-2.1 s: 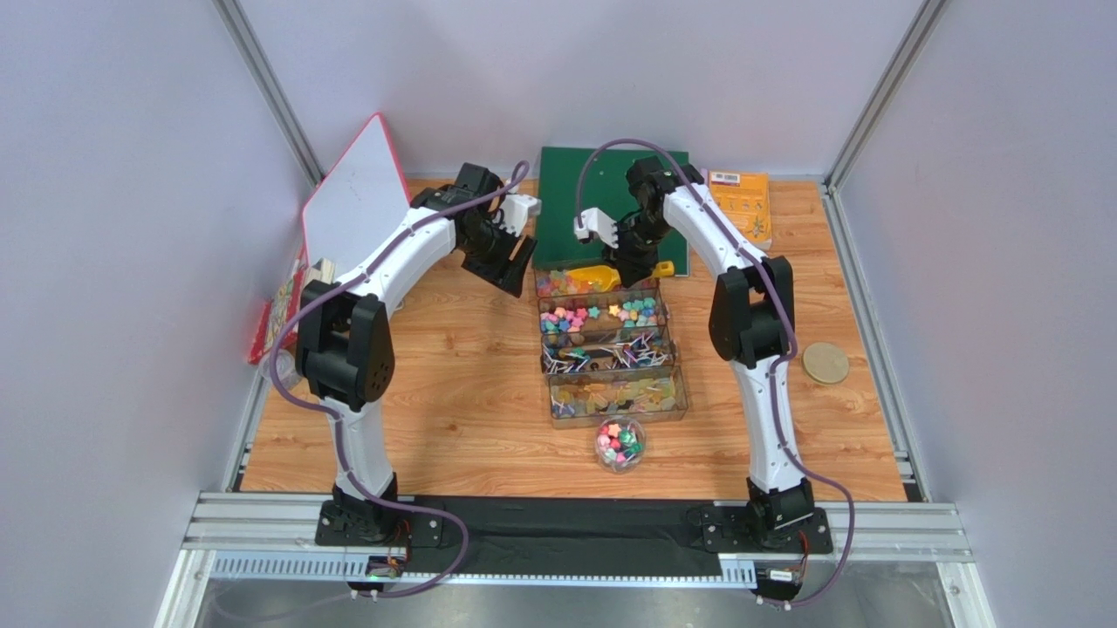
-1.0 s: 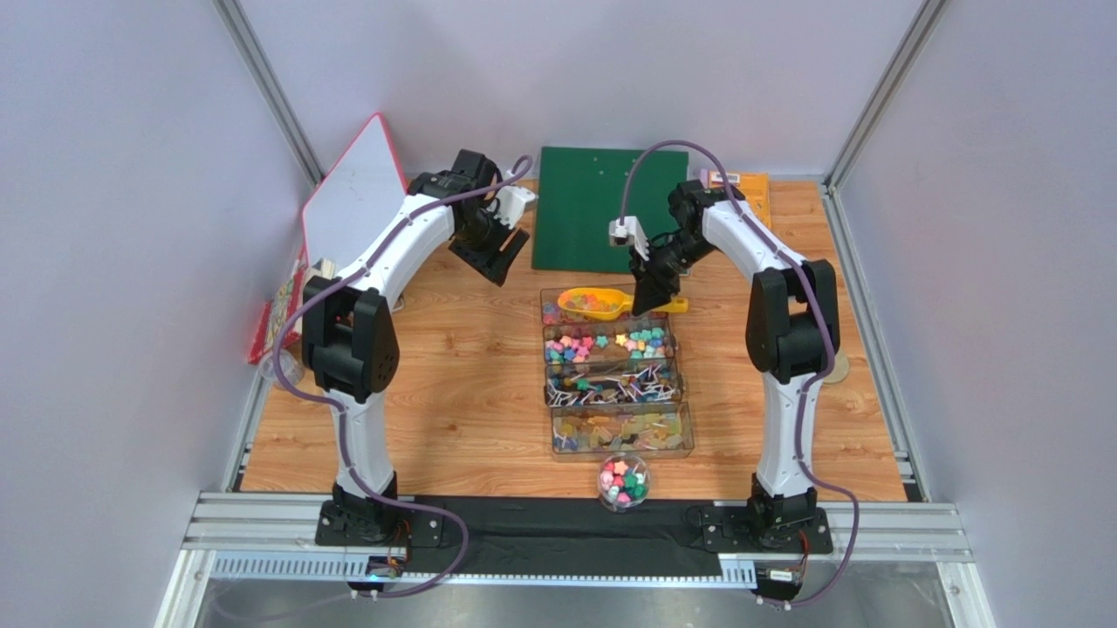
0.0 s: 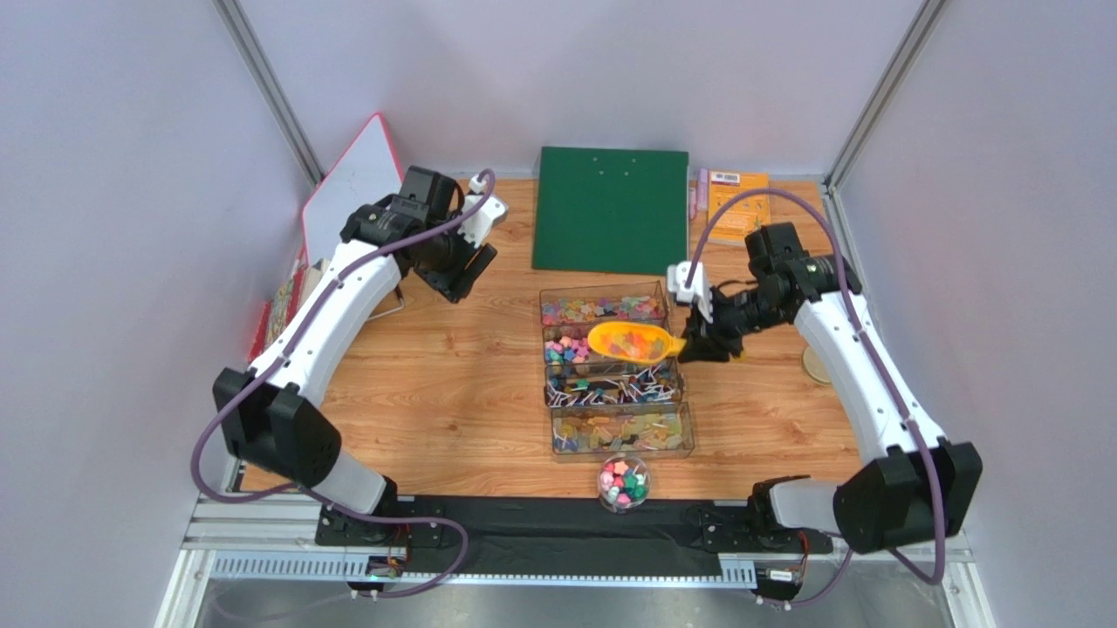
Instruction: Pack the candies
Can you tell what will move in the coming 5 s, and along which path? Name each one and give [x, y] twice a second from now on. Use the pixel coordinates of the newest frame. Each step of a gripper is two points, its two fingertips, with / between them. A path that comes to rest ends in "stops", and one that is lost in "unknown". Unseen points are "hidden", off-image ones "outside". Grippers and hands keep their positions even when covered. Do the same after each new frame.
yellow scoop: [660, 345] [687, 397] [691, 409] [675, 432] [668, 448] [661, 451] [666, 441] [677, 428] [711, 391] [738, 300] [752, 286]
robot's left gripper: [445, 273]/[469, 295] [440, 300]/[462, 321] [438, 292]/[461, 313] [435, 288]/[458, 310] [436, 285]/[460, 307] [437, 281]/[461, 303] [443, 278]/[467, 300] [450, 283]/[473, 304] [465, 290]/[485, 305] [491, 305]/[504, 313] [514, 344]/[514, 344]
robot's right gripper: [681, 355]/[681, 345] [713, 407]/[712, 395] [724, 408]/[722, 396] [713, 425]/[708, 414] [712, 428]/[705, 418] [707, 425]/[700, 415] [710, 424]/[704, 414] [715, 417]/[709, 407] [753, 415]/[753, 403] [755, 292]/[764, 287] [752, 299]/[761, 299]

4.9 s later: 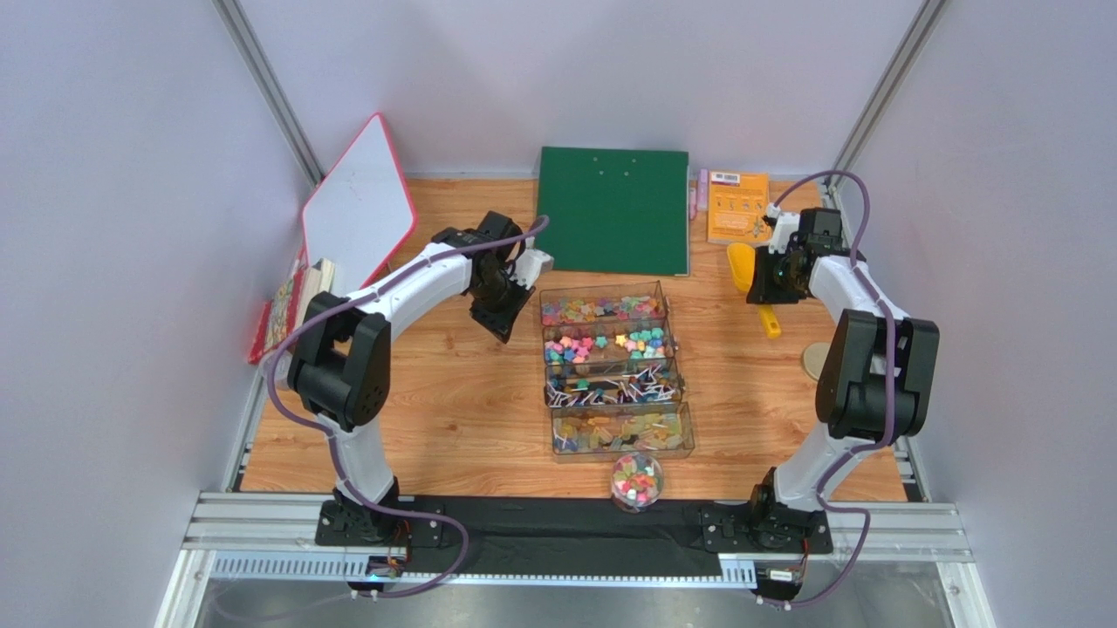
clear four-compartment candy tray: [613, 372] [613, 372] [613, 372] [613, 372] [613, 371] [617, 363] [623, 347] stops
robot's left gripper: [508, 341]/[508, 341] [563, 354]/[563, 354] [587, 394]/[587, 394] [593, 425]/[593, 425] [593, 433]/[593, 433] [602, 406]/[602, 406] [604, 386]/[605, 390] [598, 287]/[616, 333] [574, 273]/[600, 311] stops
robot's right gripper: [753, 299]/[762, 299] [748, 302]/[757, 303] [737, 302]/[761, 303] [742, 298]/[770, 299] [756, 281]/[789, 280] [752, 289]/[784, 288] [752, 293]/[787, 292] [790, 326]/[842, 324] [792, 360]/[840, 354] [796, 362]/[843, 356] [801, 353]/[848, 346]

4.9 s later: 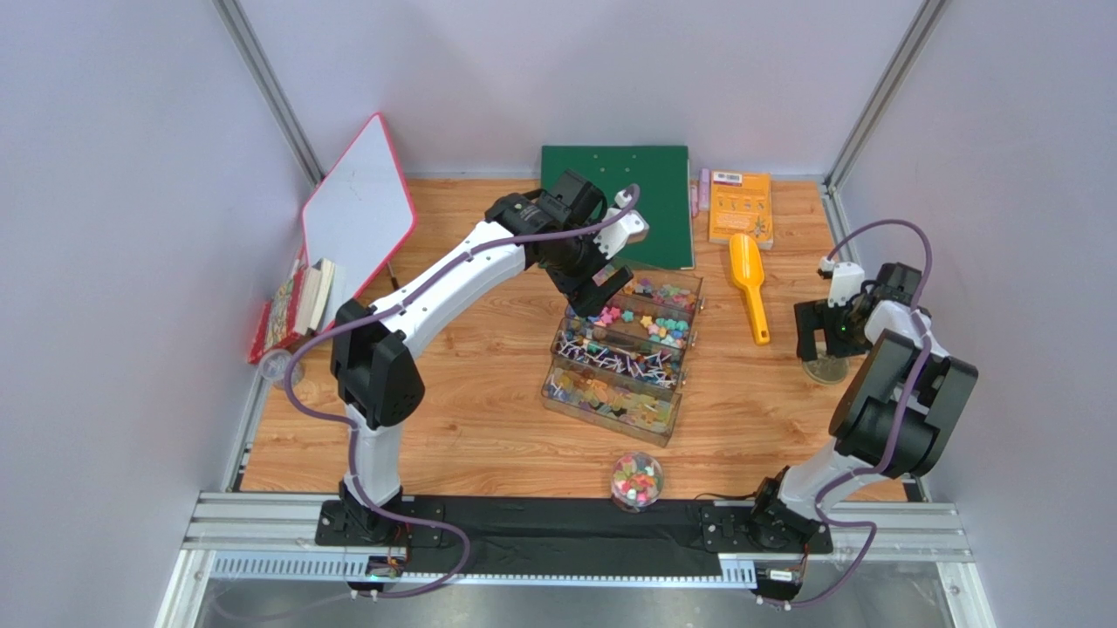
round gold lid: [826, 363] [826, 363] [822, 363] [792, 344] hidden hidden hidden [640, 478] stops
robot's left gripper: [574, 277]/[600, 314] [575, 280]/[600, 316] [574, 279]/[599, 315] [542, 253]/[572, 288] [476, 225]/[513, 262] [455, 230]/[493, 268] [452, 229]/[491, 266] [454, 233]/[493, 270] [456, 233]/[495, 270] [456, 233]/[495, 270] [456, 243]/[495, 279]
robot's right gripper: [801, 353]/[848, 347] [798, 361]/[844, 354] [798, 364]/[838, 357] [754, 350]/[786, 323] [689, 446]/[679, 398] [664, 482]/[640, 436] [652, 496]/[625, 454] [649, 498]/[621, 456] [650, 502]/[618, 454] [654, 501]/[622, 452] [647, 479]/[645, 477]

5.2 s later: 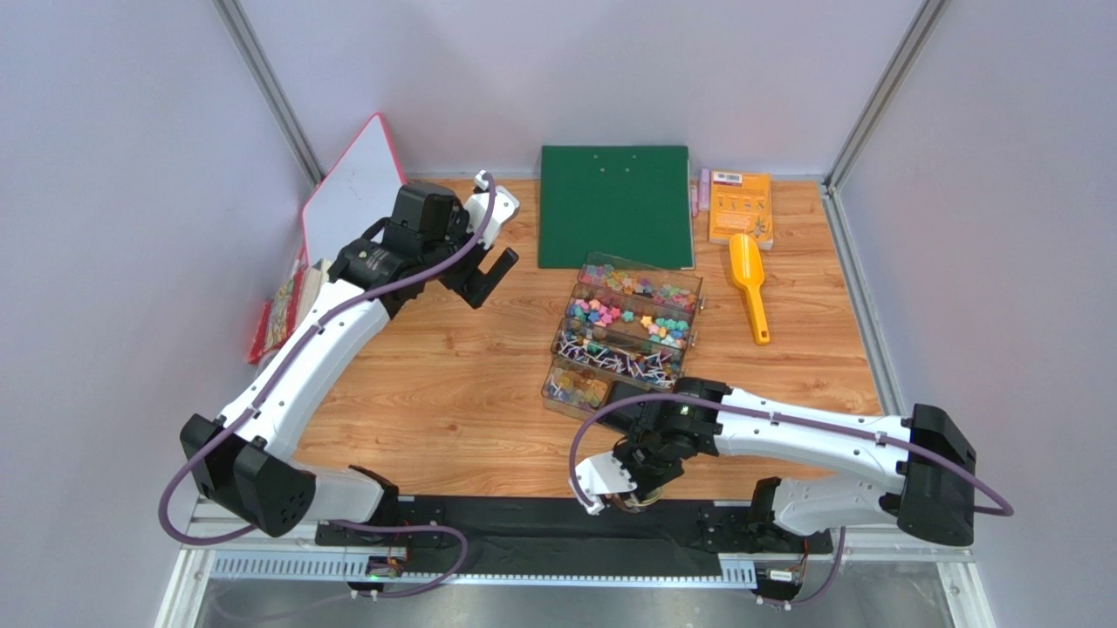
robot's left gripper: [457, 247]/[495, 283] [458, 266]/[495, 301] [457, 282]/[493, 317] [468, 297]/[494, 325] [527, 407]/[527, 407] [577, 430]/[577, 430] [635, 424]/[635, 424] [646, 407]/[646, 407] [626, 392]/[629, 409] [613, 488]/[610, 504] [622, 534]/[622, 534]
robot's right gripper: [645, 481]/[644, 480] [644, 472]/[643, 471] [634, 477]/[634, 477] [636, 445]/[636, 445] [666, 409]/[666, 409] [715, 346]/[716, 346] [734, 344]/[735, 344] [731, 344]/[731, 344] [728, 347]/[729, 347] [727, 328]/[761, 315] [732, 328]/[781, 311]

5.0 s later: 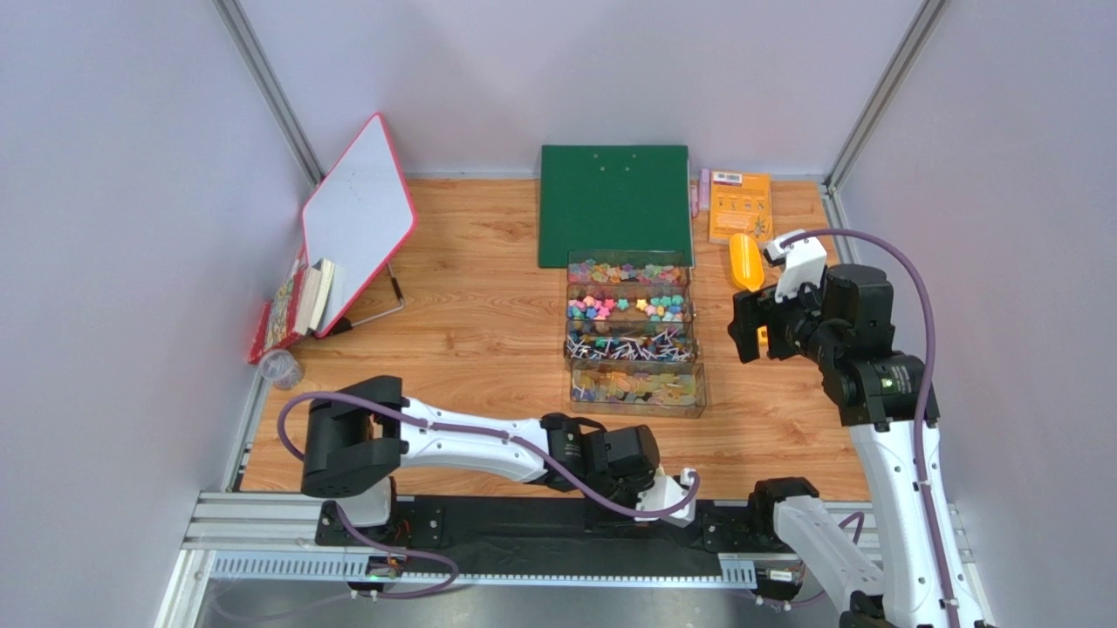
clear round candy jar: hidden hidden [640, 432] [639, 431] [641, 432] [654, 436] [666, 434] [667, 429] [665, 427] [664, 431] [664, 439]
round gold lid: hidden hidden [640, 429] [639, 427] [641, 428] [656, 433] [668, 430] [670, 426] [667, 424] [666, 427] [666, 435]
robot's left gripper: [621, 534]/[621, 534] [632, 514]/[632, 514] [632, 471]/[632, 492] [598, 421]/[607, 467] [622, 416]/[633, 461] [648, 421]/[655, 464] [660, 419]/[666, 464] [673, 413]/[680, 456] [666, 414]/[674, 456] [668, 422]/[675, 465] [670, 425]/[676, 468]
robot's right gripper: [731, 328]/[779, 311] [736, 324]/[787, 311] [736, 324]/[786, 313] [720, 355]/[764, 332] [718, 357]/[753, 327] [710, 420]/[716, 373] [702, 446]/[691, 394] [703, 452]/[690, 400] [690, 450]/[676, 399] [685, 451]/[670, 400] [689, 460]/[673, 408]

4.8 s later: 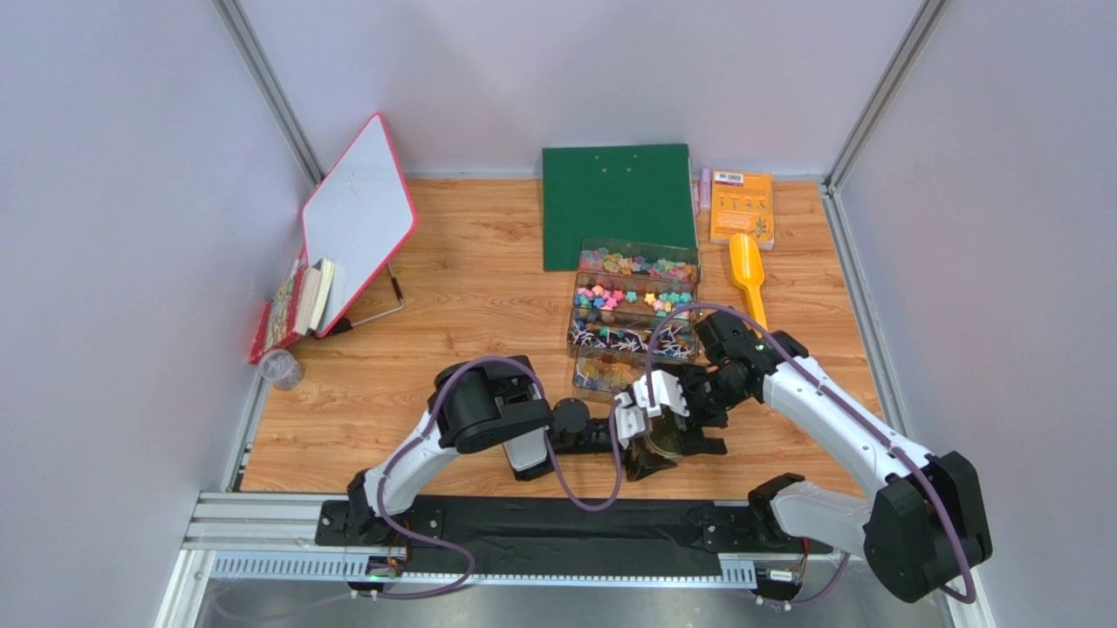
robot's right gripper: [685, 454]/[670, 403] [694, 466]/[679, 412] [705, 478]/[689, 423] [700, 461]/[688, 408] [697, 469]/[682, 416] [706, 476]/[692, 422] [721, 479]/[704, 427] [712, 468]/[696, 414] [700, 467]/[681, 416] [702, 470]/[683, 418] [721, 476]/[701, 425]

